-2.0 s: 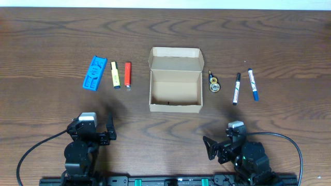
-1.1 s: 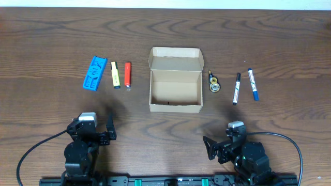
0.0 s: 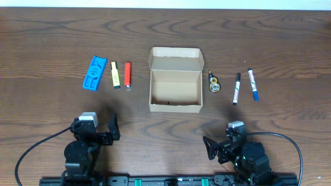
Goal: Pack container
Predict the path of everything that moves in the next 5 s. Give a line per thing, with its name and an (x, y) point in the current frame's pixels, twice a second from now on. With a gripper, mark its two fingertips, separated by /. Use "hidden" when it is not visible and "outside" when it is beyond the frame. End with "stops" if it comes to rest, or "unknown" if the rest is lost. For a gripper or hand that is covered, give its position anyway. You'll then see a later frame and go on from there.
blue plastic eraser: (95, 73) (95, 73) (95, 73) (95, 73) (95, 73) (95, 74) (96, 74) (96, 74) (95, 74) (123, 77) (152, 81)
robot's left gripper: (91, 113)/(116, 113) (81, 97)/(108, 94) (82, 71)/(108, 73) (75, 69)/(99, 71) (81, 69)/(103, 74) (85, 72)/(106, 78) (88, 73)/(104, 78) (89, 73)/(103, 77) (89, 74)/(100, 76) (95, 44)/(107, 48) (165, 68)/(170, 80)

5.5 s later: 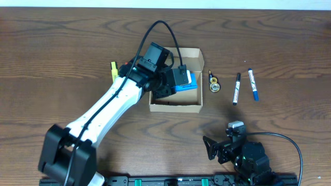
blue plastic eraser: (178, 84) (177, 89) (173, 92) (171, 95) (170, 98) stops
robot's left gripper: (172, 78)/(174, 90) (172, 83)/(173, 94) (169, 86)/(169, 97) (168, 86)/(168, 100) (168, 85)/(169, 100) (164, 56)/(173, 69) (135, 63)/(147, 69) (121, 60)/(135, 64) (120, 66)/(133, 69) (124, 73)/(135, 75) (127, 74)/(132, 75)

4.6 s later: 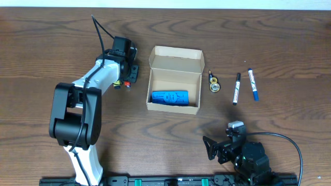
red stapler: (128, 75) (128, 74) (129, 67) (147, 60) hidden hidden hidden (169, 85) stops
robot's left gripper: (125, 73)/(134, 75) (128, 74)/(131, 75) (125, 57)/(128, 59) (159, 66)/(161, 70) (175, 81)/(175, 85) (171, 80)/(170, 83) (169, 80)/(169, 86) (169, 77)/(169, 87) (158, 51)/(164, 64) (96, 46)/(110, 51) (108, 64)/(121, 66)

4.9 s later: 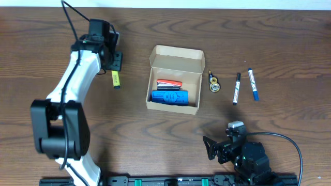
yellow highlighter: (115, 75) (115, 75) (115, 75) (116, 75) (119, 72) (127, 64) (158, 67) (185, 82) (191, 88) (190, 91) (190, 94)
robot's left gripper: (107, 61)/(119, 63) (110, 70)/(122, 70) (111, 72)/(122, 72) (113, 72)/(119, 72) (114, 74)/(118, 74) (114, 52)/(118, 52) (160, 60)/(164, 60) (187, 75)/(191, 75) (191, 81)/(195, 82) (189, 84)/(193, 85) (189, 87)/(193, 88)

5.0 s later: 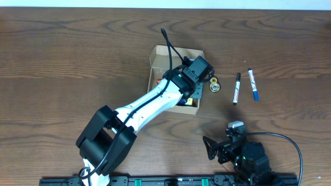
robot's left gripper: (189, 87)/(193, 88) (188, 88)/(197, 89) (188, 89)/(195, 90) (158, 76)/(165, 77) (128, 83)/(135, 85) (117, 88)/(142, 98) stops
robot's right gripper: (204, 137)/(226, 130) (204, 137)/(226, 130) (204, 137)/(226, 130) (204, 137)/(226, 130) (204, 137)/(226, 130) (204, 137)/(226, 130) (204, 137)/(226, 130) (204, 123)/(220, 122) (200, 122)/(221, 120) (207, 87)/(232, 84) (210, 83)/(234, 78)

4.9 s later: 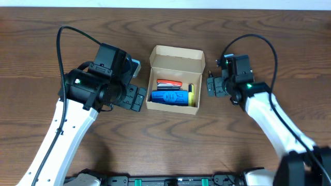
correction tape dispenser: (214, 83) (214, 83) (214, 83) (214, 82) (214, 82) (212, 80) (200, 69) hidden hidden hidden hidden
robot's right gripper: (210, 83)/(234, 79) (206, 81)/(228, 76) (205, 83)/(223, 78) (205, 81)/(217, 78) (207, 80)/(215, 79) (213, 72)/(221, 71) (199, 63)/(207, 60) (166, 80)/(172, 75) (164, 88)/(169, 82) (163, 87)/(167, 81) (160, 91)/(167, 79)

